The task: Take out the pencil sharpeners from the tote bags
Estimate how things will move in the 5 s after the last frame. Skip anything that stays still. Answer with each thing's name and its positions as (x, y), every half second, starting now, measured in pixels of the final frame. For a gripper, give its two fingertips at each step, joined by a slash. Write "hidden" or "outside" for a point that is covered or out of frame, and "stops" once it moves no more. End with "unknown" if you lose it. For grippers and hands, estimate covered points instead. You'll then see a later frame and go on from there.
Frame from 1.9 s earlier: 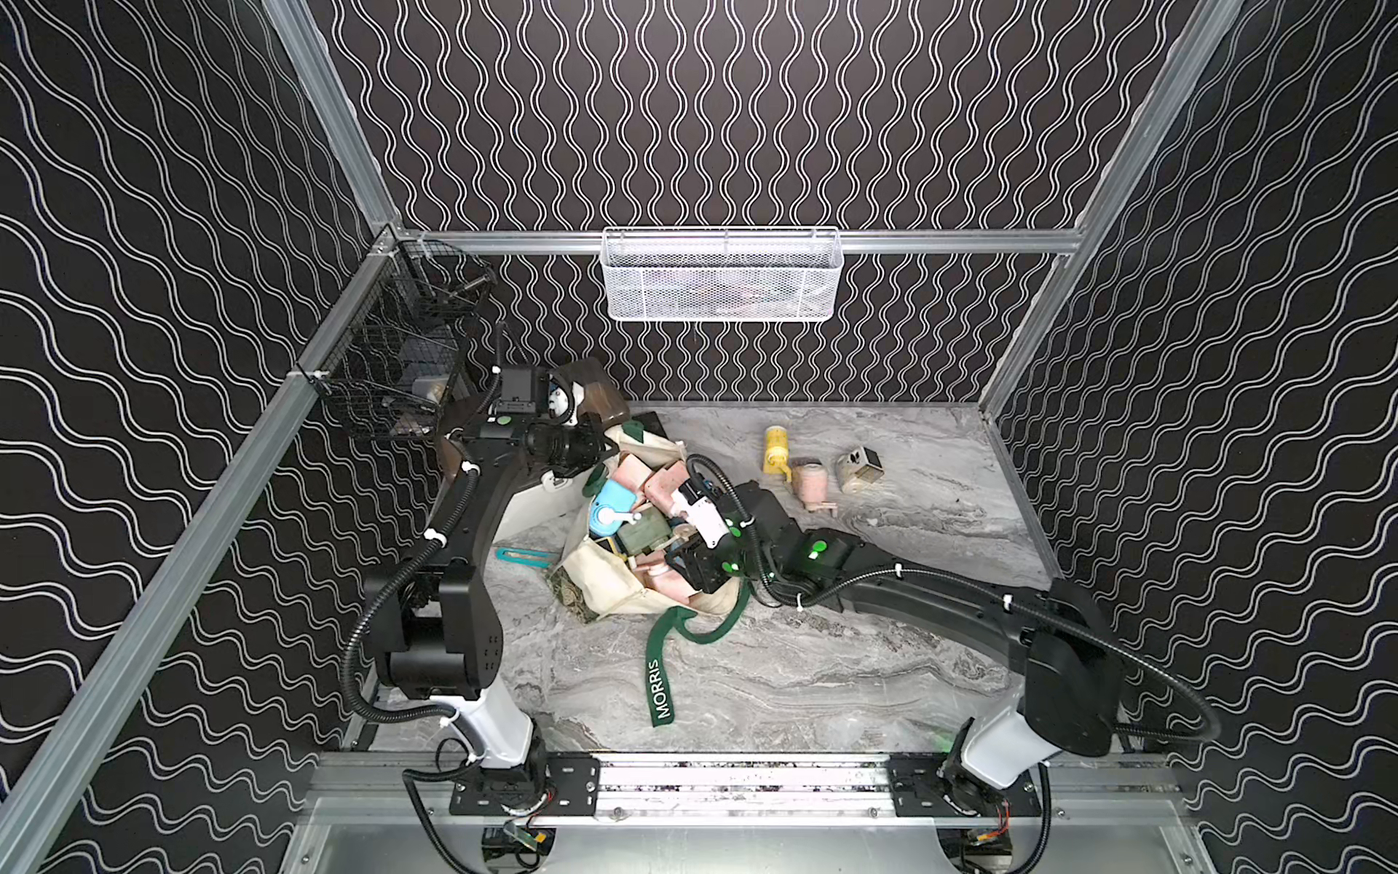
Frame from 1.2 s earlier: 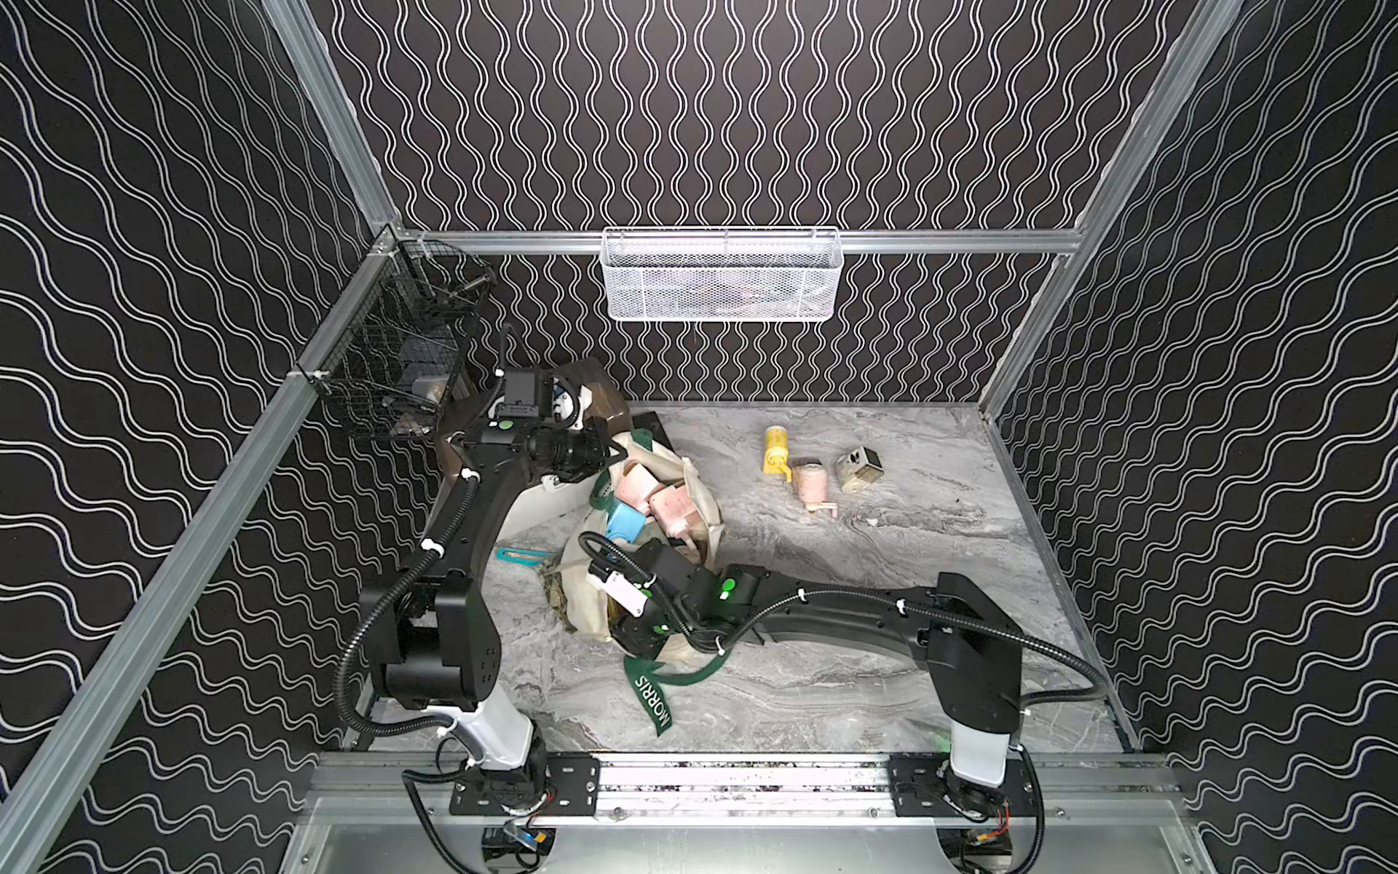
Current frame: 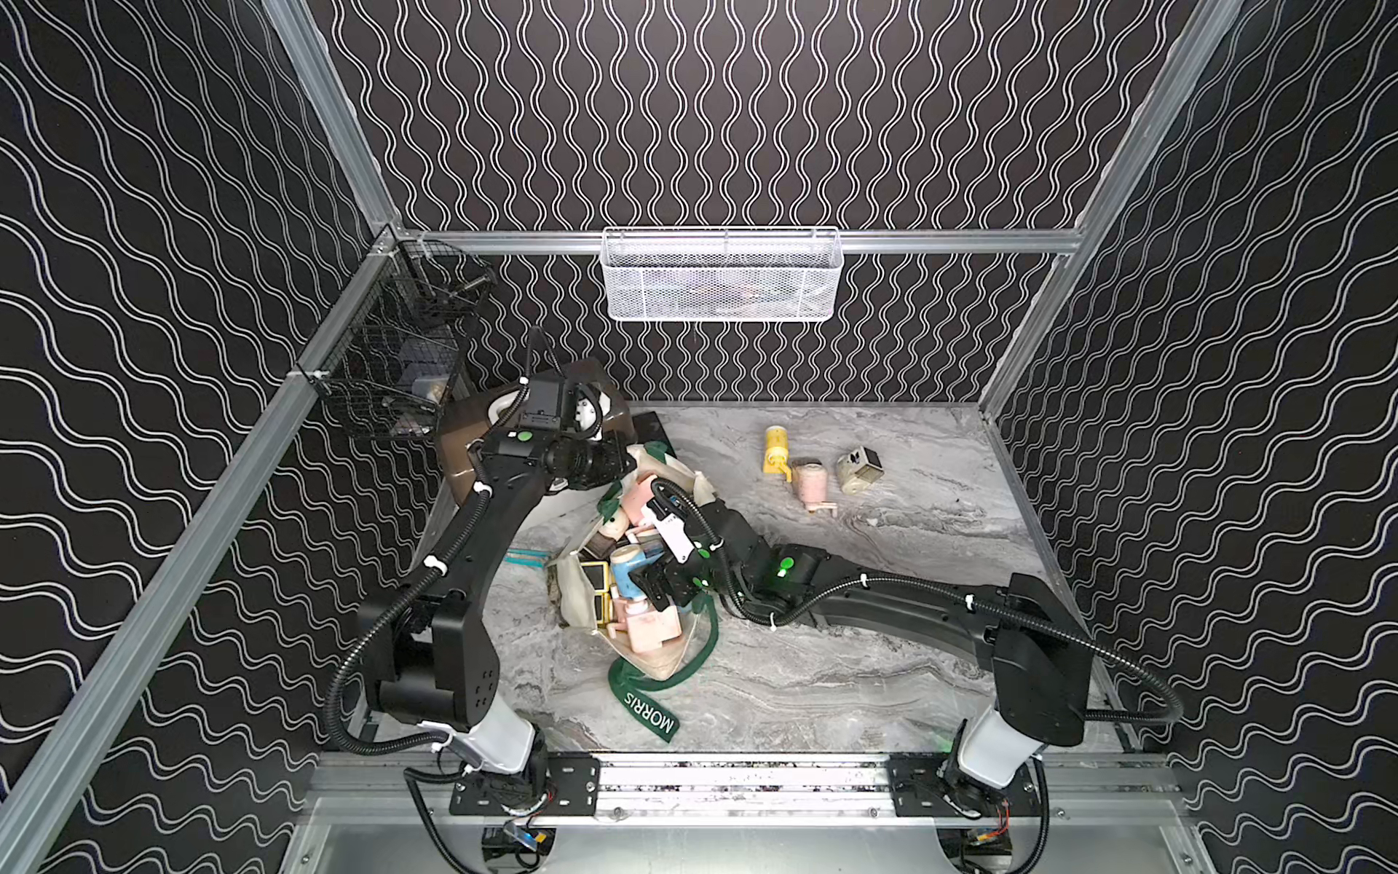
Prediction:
blue box sharpener: (631, 572) (627, 570) hidden hidden hidden hidden (900, 481) (888, 477) (870, 479) stops
robot's right gripper: (632, 575)/(673, 539) (614, 581)/(665, 550) (616, 575)/(664, 550) (634, 581)/(681, 547) (746, 482)/(795, 473) (894, 443)/(936, 471) (895, 465)/(929, 496) (872, 462)/(905, 490) (851, 464)/(887, 491) (834, 429)/(875, 455) (670, 523)/(715, 502)

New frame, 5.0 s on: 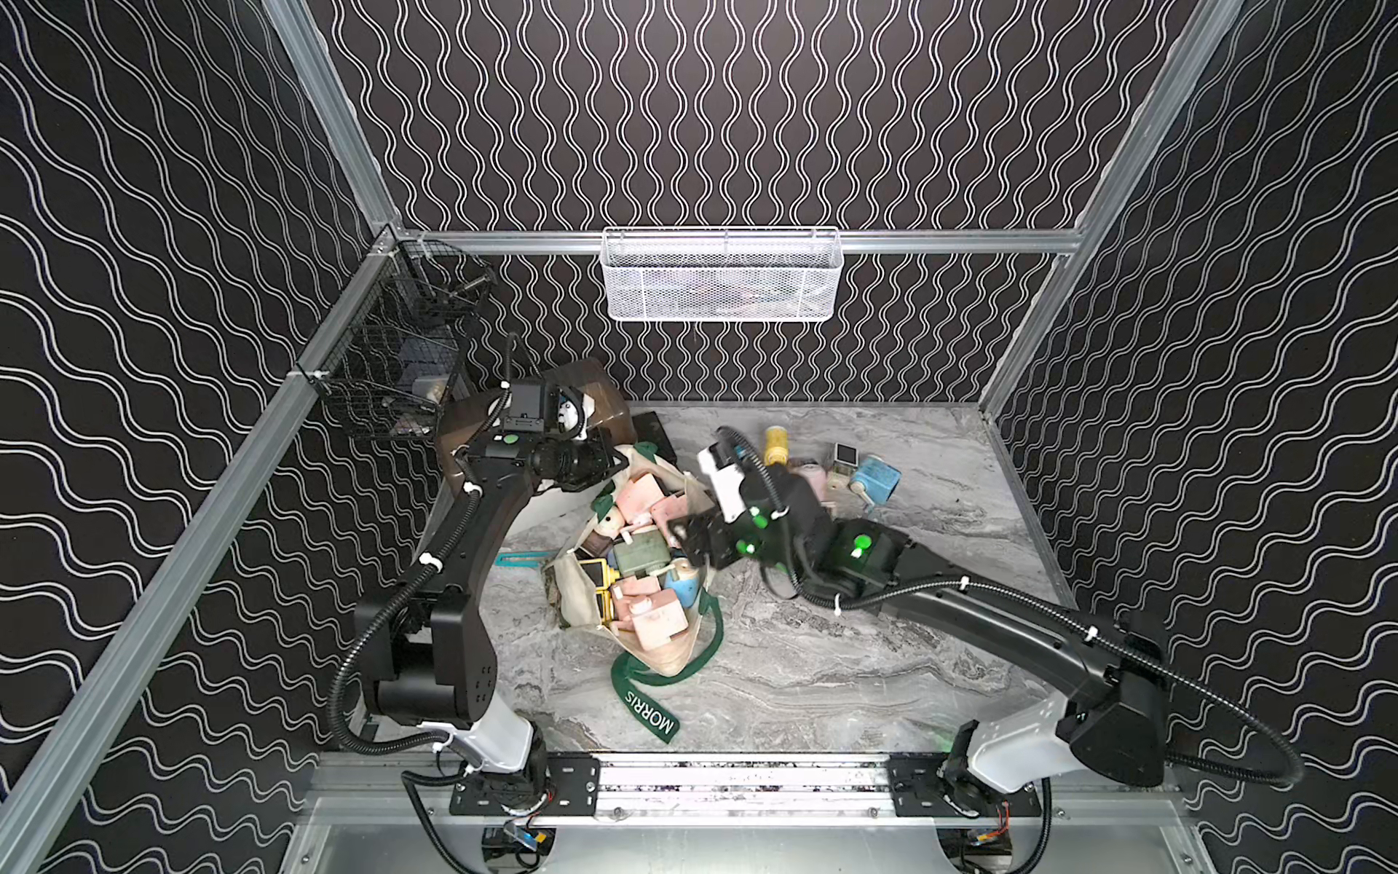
pink box sharpener: (660, 621) (660, 621) (660, 625) hidden hidden (647, 616) (648, 615) (649, 614) hidden hidden (695, 538)
robot's right gripper: (670, 523)/(715, 502) (637, 589)/(680, 556) (647, 625)/(690, 589) (641, 634)/(679, 604) (632, 630)/(672, 599) (638, 612)/(676, 586) (639, 608)/(683, 577) (620, 600)/(670, 581) (647, 604)/(691, 589) (647, 596)/(688, 573) (675, 559)/(714, 537)

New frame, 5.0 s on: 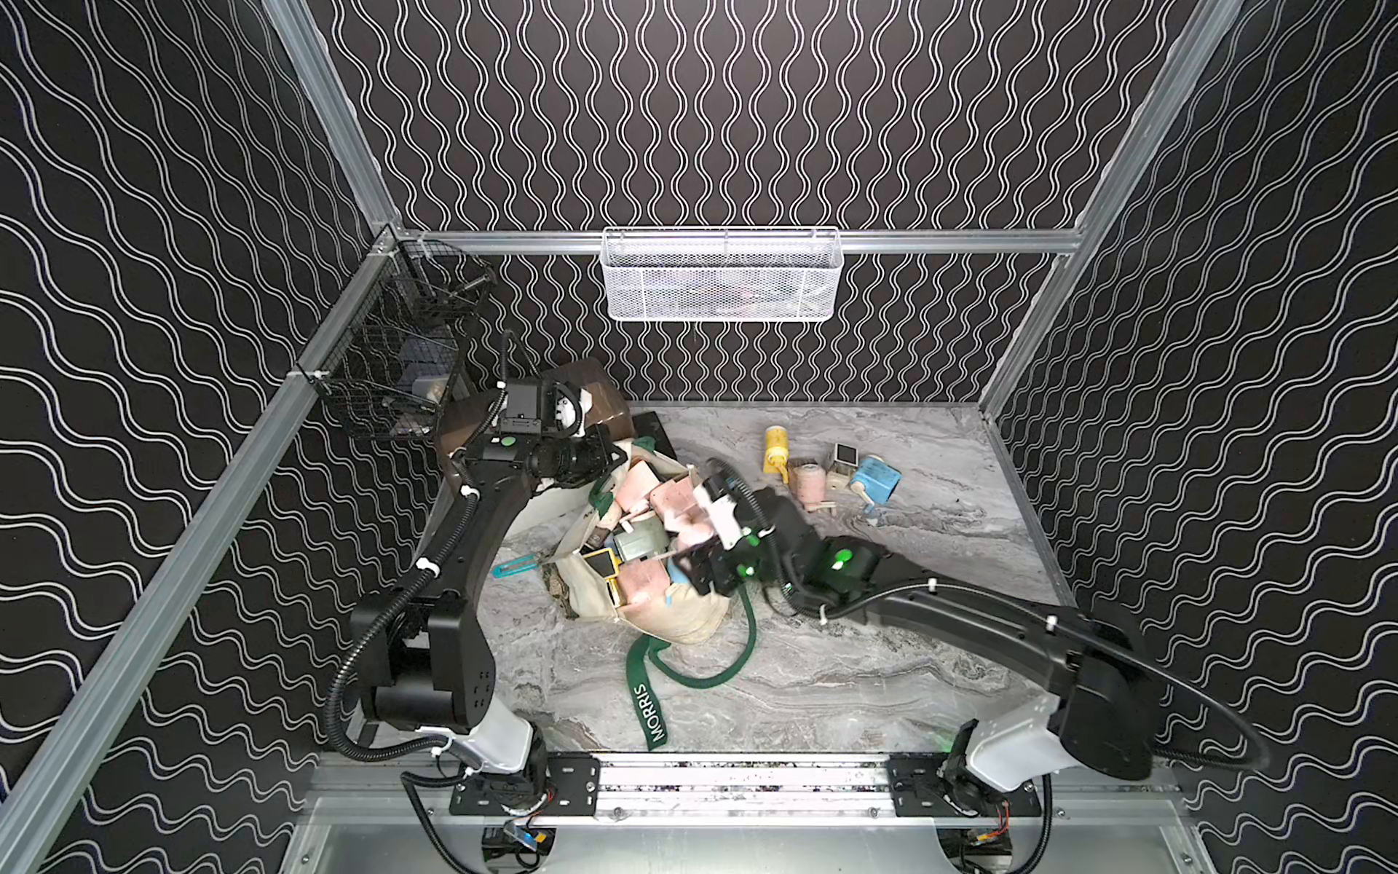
pink box sharpener: (695, 538) (880, 428) hidden (928, 487) (907, 484) stops
robot's right gripper: (675, 559)/(714, 537) (853, 442)/(893, 461) (925, 466)/(958, 495) (918, 477)/(950, 503) (891, 477)/(928, 500) (878, 475)/(921, 500) (869, 449)/(917, 475) (769, 480)/(815, 480) (625, 563)/(668, 529) (641, 531)/(682, 502) (661, 513)/(698, 485)

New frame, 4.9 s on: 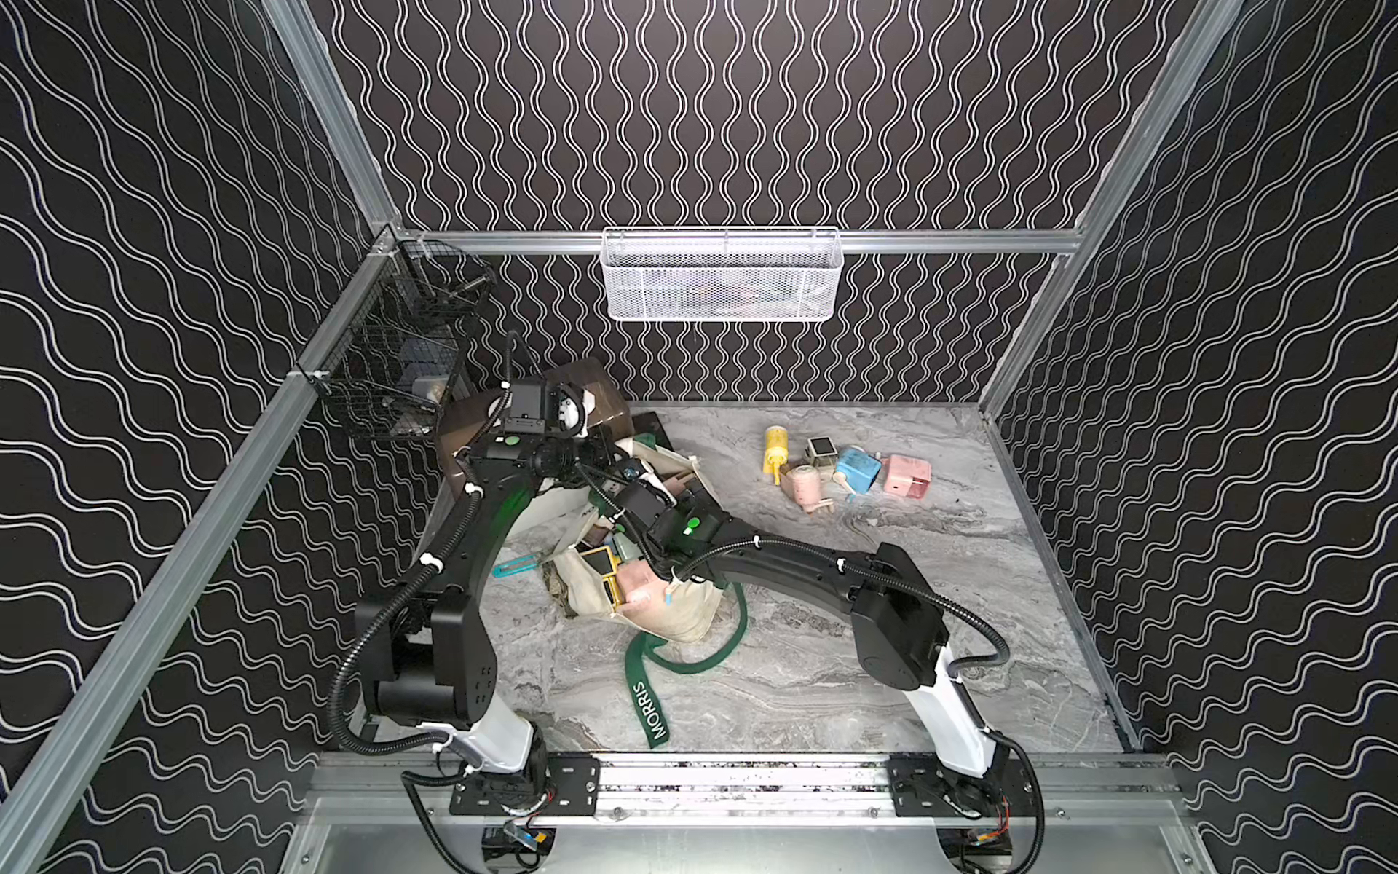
pink rounded sharpener: (675, 494) (671, 494) (671, 494) hidden (664, 520) (716, 507) (782, 491) (839, 488) (895, 489) (950, 489) (946, 491)
robot's right gripper: (659, 512)/(696, 486) (668, 514)/(703, 484) (663, 518)/(702, 490) (661, 541)/(689, 521) (656, 546)/(684, 526) (696, 508)/(725, 492) (783, 468)/(811, 473) (768, 491)/(795, 494) (872, 432)/(900, 444) (945, 475)/(969, 492) (931, 481)/(960, 501)

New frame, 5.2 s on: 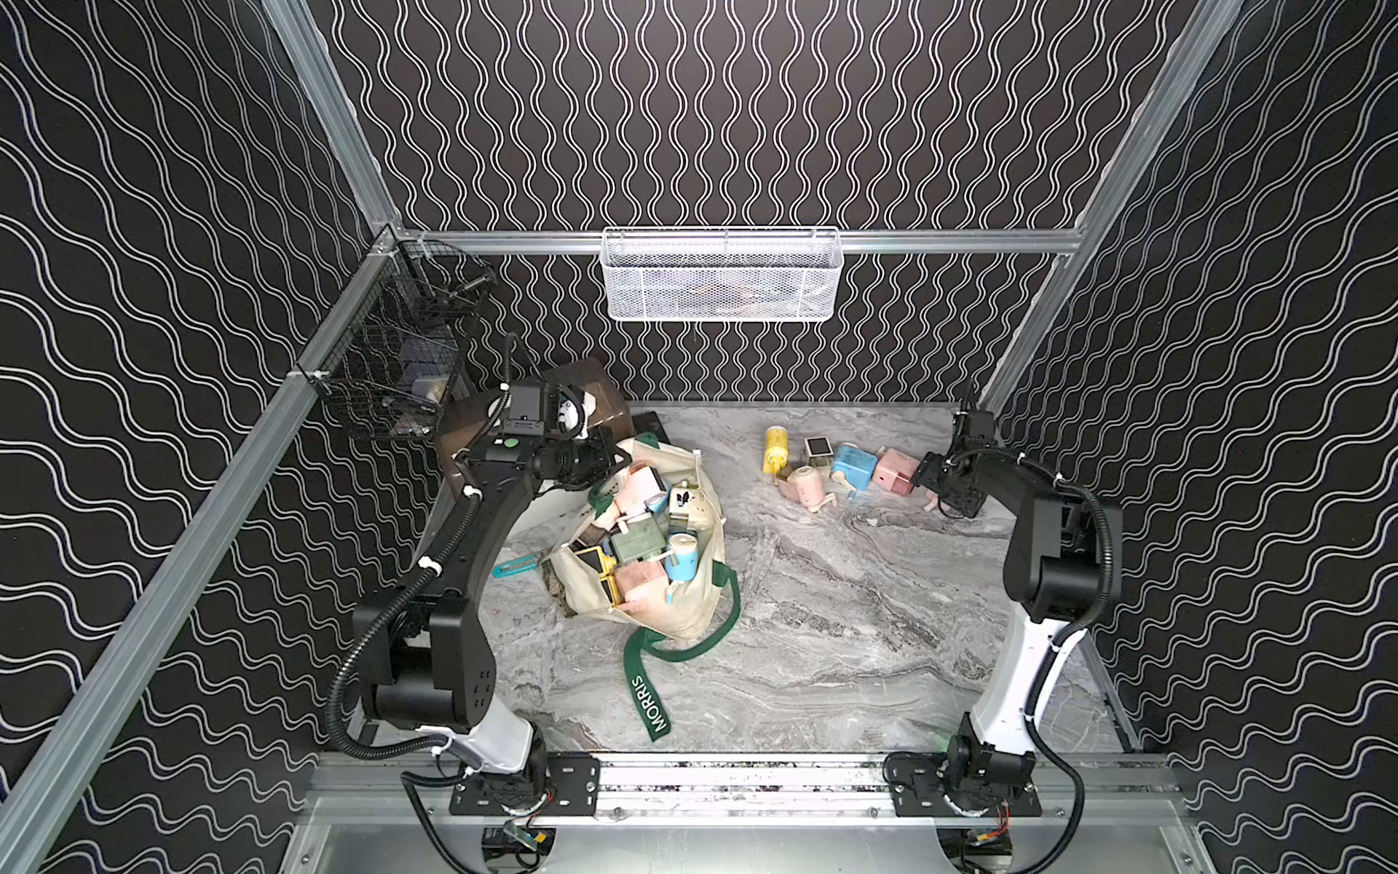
robot's right gripper: (919, 480)/(956, 502) (927, 439)/(970, 468) (760, 457)/(803, 458) (647, 538)/(687, 512) (635, 524)/(683, 505) (620, 505)/(668, 489) (612, 497)/(654, 478) (622, 501)/(652, 486) (632, 504)/(660, 489) (621, 507)/(663, 486) (625, 496)/(652, 487)

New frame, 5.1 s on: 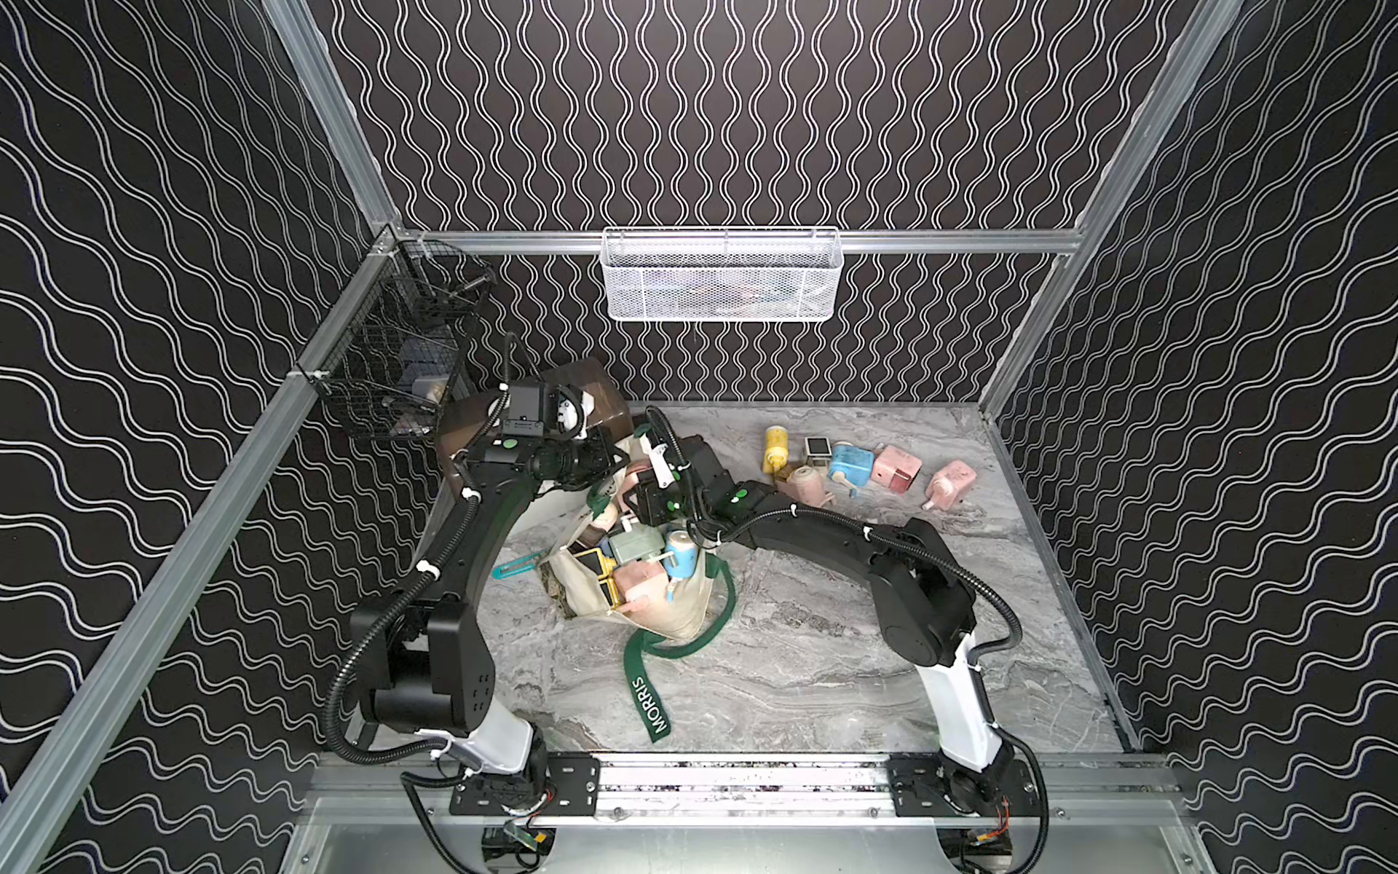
pink crank sharpener: (640, 485) (661, 479) (715, 471) (778, 468) (768, 489) (767, 504) (767, 505) (767, 503) hidden hidden (769, 498)
robot's right gripper: (626, 496)/(650, 488) (641, 495)/(666, 485) (702, 488)/(727, 475) (768, 483)/(796, 482) (755, 491)/(783, 492) (755, 508)/(783, 507) (753, 485)/(800, 486) (763, 492)/(807, 492) (696, 546)/(732, 522) (627, 564)/(665, 534) (621, 556)/(667, 529)

